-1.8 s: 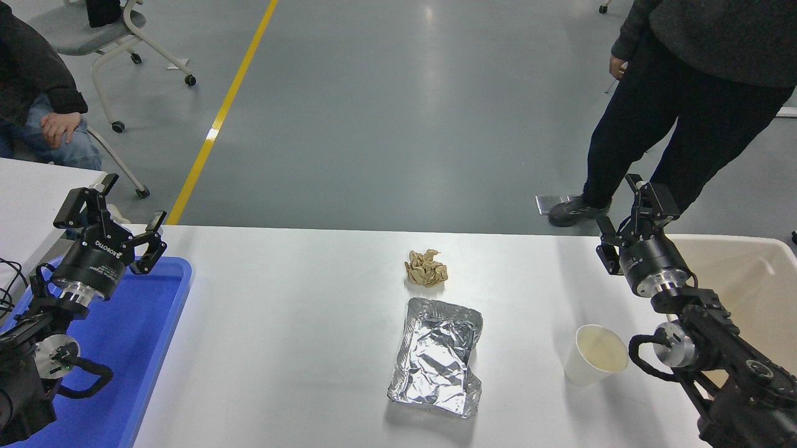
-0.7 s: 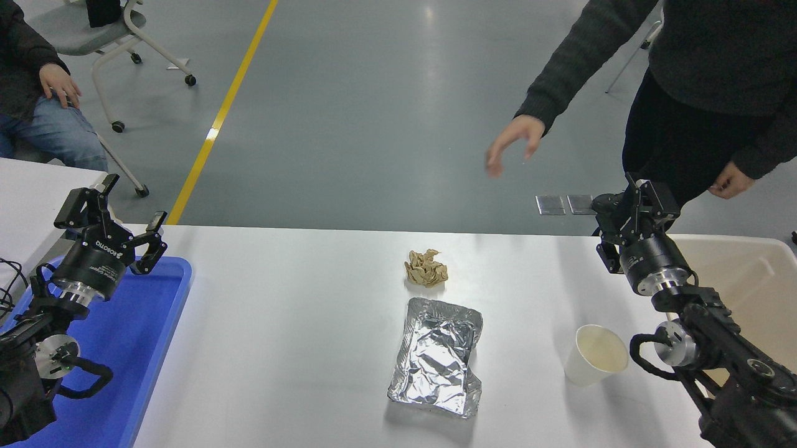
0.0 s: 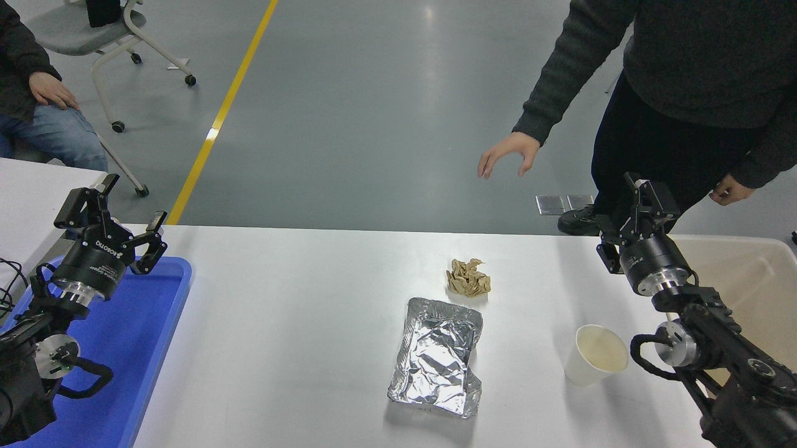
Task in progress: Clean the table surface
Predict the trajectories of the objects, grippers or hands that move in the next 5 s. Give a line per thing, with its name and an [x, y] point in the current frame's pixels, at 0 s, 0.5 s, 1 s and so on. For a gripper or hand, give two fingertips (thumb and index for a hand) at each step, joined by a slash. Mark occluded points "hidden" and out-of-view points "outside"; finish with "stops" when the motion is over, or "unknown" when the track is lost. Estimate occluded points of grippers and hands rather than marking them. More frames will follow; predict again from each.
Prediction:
standing person's left hand (as seen in image): [521, 174]/[486, 178] [559, 46]/[532, 57] [655, 53]/[650, 61] outside outside outside outside outside outside outside outside
standing person's right hand (as seen in image): [716, 193]/[711, 197] [662, 88]/[650, 104] outside [691, 102]/[697, 118] [688, 95]/[693, 106] [684, 97]/[688, 105] [680, 94]/[681, 103] [679, 92]/[680, 102] [679, 92]/[680, 102] [680, 92]/[681, 102] [684, 95]/[686, 105]
robot's right gripper: [631, 171]/[603, 209] [632, 169]/[603, 207] [639, 162]/[607, 200] [633, 160]/[605, 199] [605, 180]/[593, 219] [601, 231]/[618, 257] [666, 327]/[703, 338] [663, 370]/[705, 378] [621, 359]/[666, 373] [600, 354]/[644, 369] [593, 350]/[634, 364]

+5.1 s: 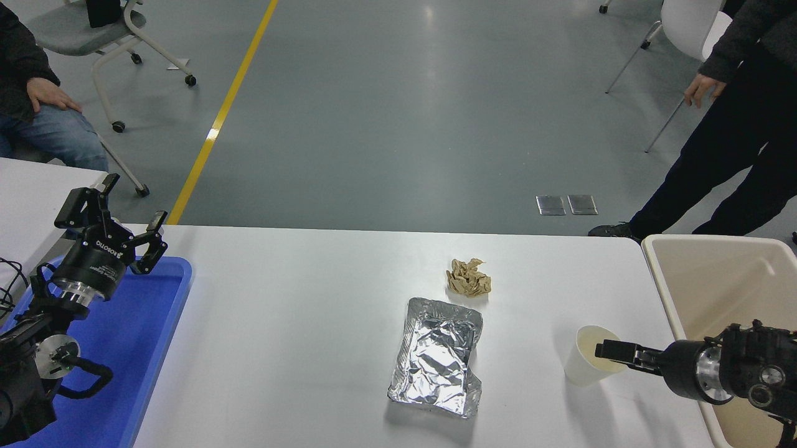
white paper cup: [595, 355] [596, 356] [607, 364] [630, 356] [697, 319] [770, 279] [779, 265] [788, 250] [794, 251] [793, 267] [764, 303]
robot's right gripper: [593, 350]/[633, 363] [601, 357]/[619, 363] [617, 370]/[617, 370] [627, 370]/[627, 370] [718, 319]/[718, 319] outside outside outside outside outside [779, 313]/[779, 313]

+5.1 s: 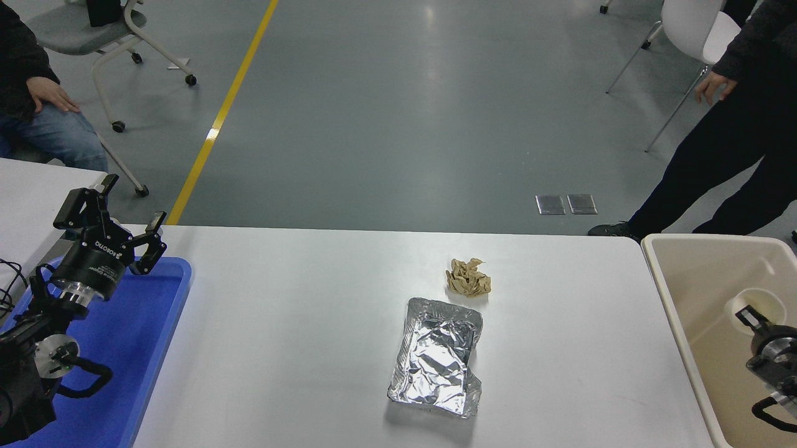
white paper cup: [755, 312] [735, 326] hidden hidden hidden hidden hidden hidden hidden hidden hidden
standing person's left hand (as seen in image): outside outside outside [588, 82]/[580, 88] [574, 79]/[568, 85] [552, 76]/[546, 80] [491, 94]/[484, 95] [419, 25]/[408, 27] [380, 144]/[370, 149] [326, 174]/[318, 179] [356, 171]/[348, 176]
standing person's right hand (as seen in image): [695, 92]/[697, 102] [692, 91]/[695, 101] [675, 89]/[678, 99] [678, 121]/[681, 127] [665, 144]/[669, 150] [617, 150]/[622, 157] [570, 185]/[576, 188] [574, 193]/[580, 199] [552, 174]/[559, 178] [496, 152]/[504, 156] [510, 151]/[518, 154]
robot's right gripper: [767, 320]/[767, 320] [737, 337]/[737, 337] [715, 324]/[756, 363] [721, 311]/[757, 353] [724, 292]/[752, 336] [688, 225]/[696, 272] [626, 178]/[608, 223] [612, 177]/[585, 217] [616, 186]/[587, 224] [610, 188]/[589, 227] [555, 212]/[563, 245]

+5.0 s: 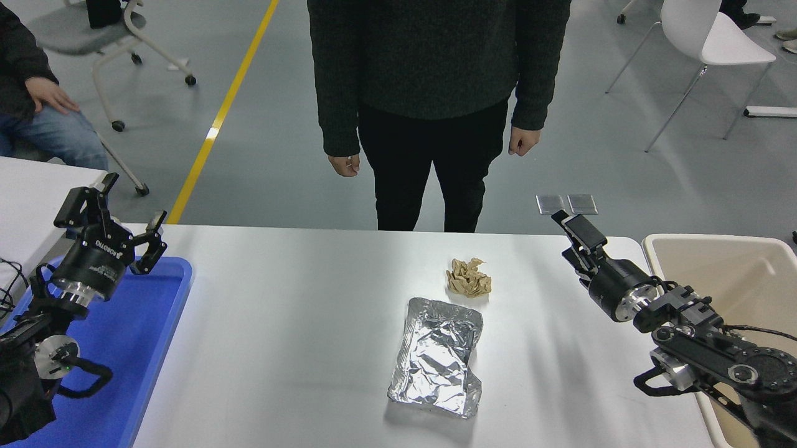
silver foil pouch: [437, 356] [437, 356] [437, 356] [437, 356] [437, 356] [437, 356] [437, 356] [437, 357] [437, 360] [442, 359] [489, 319]
standing person's right hand (as seen in image): [511, 151]/[518, 154] [499, 151]/[507, 152] [494, 149]/[502, 151] [493, 152]/[501, 151] [497, 153]/[504, 151] [498, 152]/[505, 151] [503, 148]/[511, 147] [504, 149]/[512, 147] [504, 151]/[511, 151] [502, 155]/[510, 157] [504, 156]/[511, 160]
seated person's right hand (as seen in image): [37, 109]/[66, 115] [37, 109]/[66, 115] [37, 109]/[66, 115] [35, 108]/[63, 113] [26, 106]/[55, 106] [48, 118]/[78, 115] [111, 121]/[141, 117] [179, 120]/[206, 121] [251, 106]/[270, 115] [307, 114]/[322, 120] [314, 123]/[325, 124]
seated person's left hand (as seen in image): outside outside outside outside outside outside outside [82, 165]/[81, 181] [178, 177]/[180, 200] [234, 188]/[233, 210] [249, 184]/[249, 207]
robot's right gripper: [553, 213]/[563, 246] [556, 241]/[582, 261] [578, 283]/[616, 298] [549, 303]/[592, 315] [503, 339]/[544, 350] [479, 367]/[520, 378] [456, 384]/[497, 394] [448, 396]/[482, 403] [463, 400]/[463, 400] [468, 395]/[468, 395] [517, 352]/[517, 352]

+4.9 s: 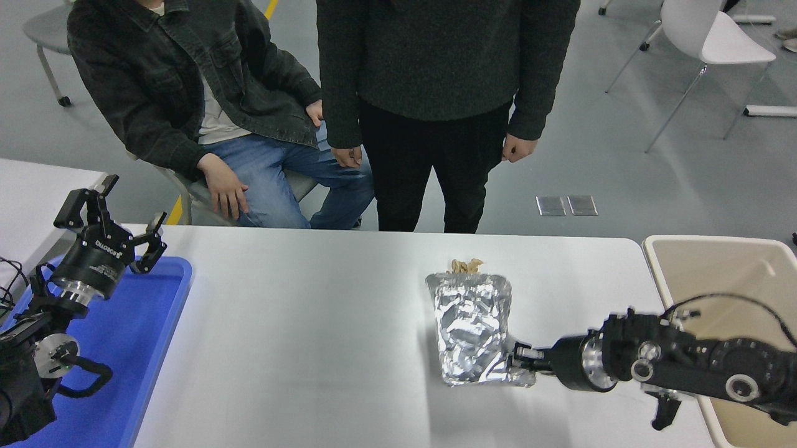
silver foil pouch: [474, 329] [567, 266] [627, 233] [644, 225] [666, 208] [734, 180] [775, 209] [781, 255] [765, 294] [749, 310] [708, 348]
seated person's left hand (as seen in image): [247, 188]/[245, 212] [260, 162]/[269, 184] stops
robot's right gripper: [504, 363]/[504, 363] [600, 301]/[600, 301] [665, 269]/[665, 269] [672, 267]/[672, 267] [685, 257]/[685, 257] [759, 227]/[759, 227] outside outside outside [778, 357]/[778, 357] [753, 336]/outside

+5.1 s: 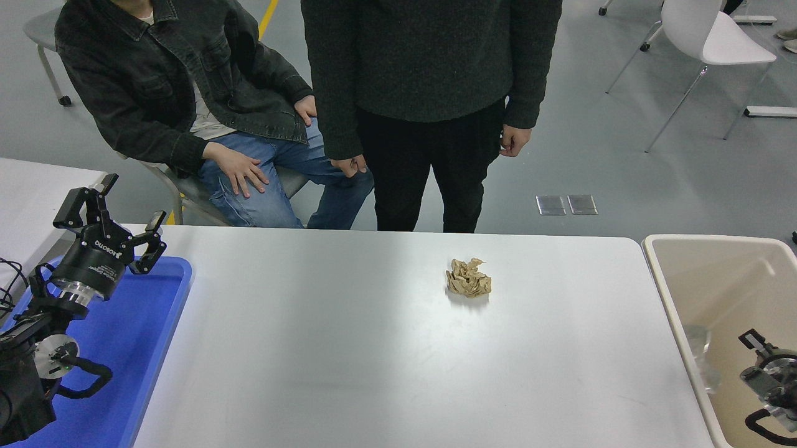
robot's right gripper: [754, 335]/outside [744, 318]/[783, 361] [726, 265]/[748, 312] [655, 192]/[652, 239] [597, 172]/[570, 215] [606, 177]/[572, 215] [609, 181]/[577, 219] [583, 178]/[565, 219] [490, 201]/[510, 230] [467, 246]/[503, 254] [452, 266]/[492, 265]

